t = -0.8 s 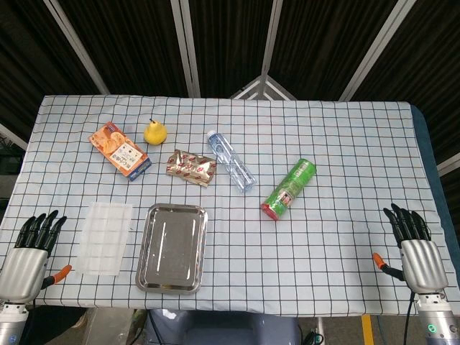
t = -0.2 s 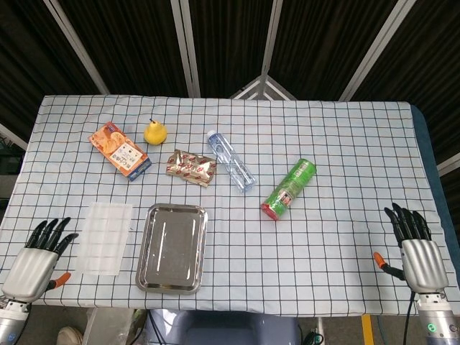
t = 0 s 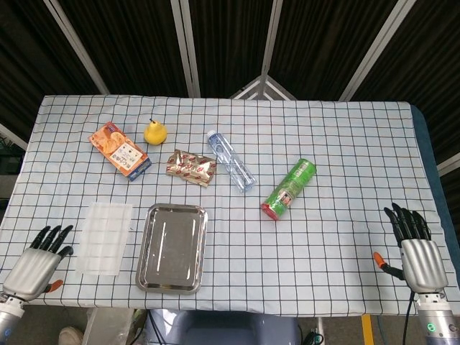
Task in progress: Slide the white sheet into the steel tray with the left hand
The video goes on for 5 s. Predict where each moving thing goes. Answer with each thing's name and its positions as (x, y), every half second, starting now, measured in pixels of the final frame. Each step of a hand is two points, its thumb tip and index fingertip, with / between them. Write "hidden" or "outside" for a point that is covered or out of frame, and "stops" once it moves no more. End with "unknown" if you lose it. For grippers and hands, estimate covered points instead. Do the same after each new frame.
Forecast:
white sheet: (104, 239) (104, 239) (104, 239) (108, 232) (119, 219) (168, 228) (178, 241) (179, 248) stops
left robot hand: (62, 282)/(71, 252) (70, 269)/(82, 247) (83, 262)/(95, 248) (90, 259)/(101, 248) (105, 233)/(111, 224) (150, 245)/(158, 234) (154, 267)/(163, 256) (153, 277)/(163, 265) (151, 281)/(163, 264) (132, 288)/(158, 254) (127, 283)/(153, 253)

